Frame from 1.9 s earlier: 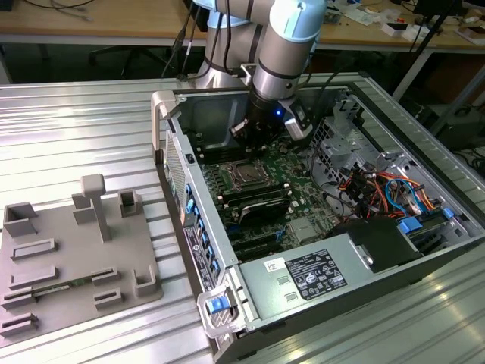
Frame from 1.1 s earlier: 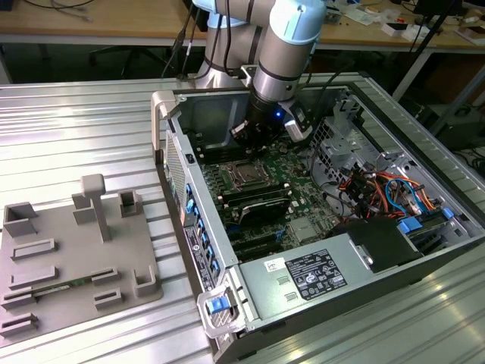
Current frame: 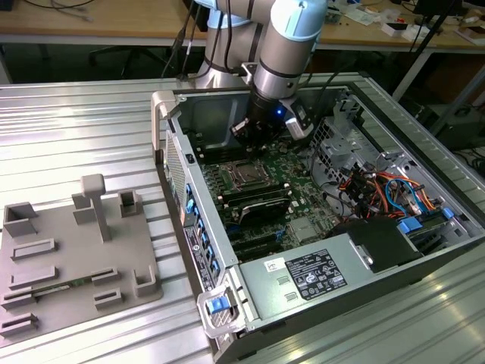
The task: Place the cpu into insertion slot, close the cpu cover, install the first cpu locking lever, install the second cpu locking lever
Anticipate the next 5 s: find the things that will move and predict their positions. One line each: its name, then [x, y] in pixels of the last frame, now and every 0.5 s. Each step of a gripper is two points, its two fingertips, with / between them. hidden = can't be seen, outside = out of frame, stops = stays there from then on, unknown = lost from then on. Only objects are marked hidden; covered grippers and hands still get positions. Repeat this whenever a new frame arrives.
gripper: [253, 153]/[253, 153] [253, 152]/[253, 152] [254, 152]/[253, 152] [254, 152]/[253, 153] [254, 152]/[253, 153] [254, 152]/[253, 153] [254, 153]/[254, 153] [259, 151]/[259, 151] [260, 152]/[260, 152] [261, 154]/[261, 154] [263, 157]/[262, 157]

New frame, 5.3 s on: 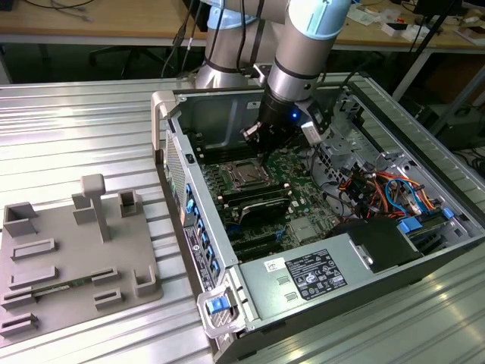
gripper: [264, 158]/[264, 158] [265, 154]/[265, 154] [269, 157]/[268, 157] [273, 165]/[273, 165] [271, 172]/[271, 172] [260, 175]/[259, 175] [251, 180]/[250, 180] [248, 182]/[247, 182] stops

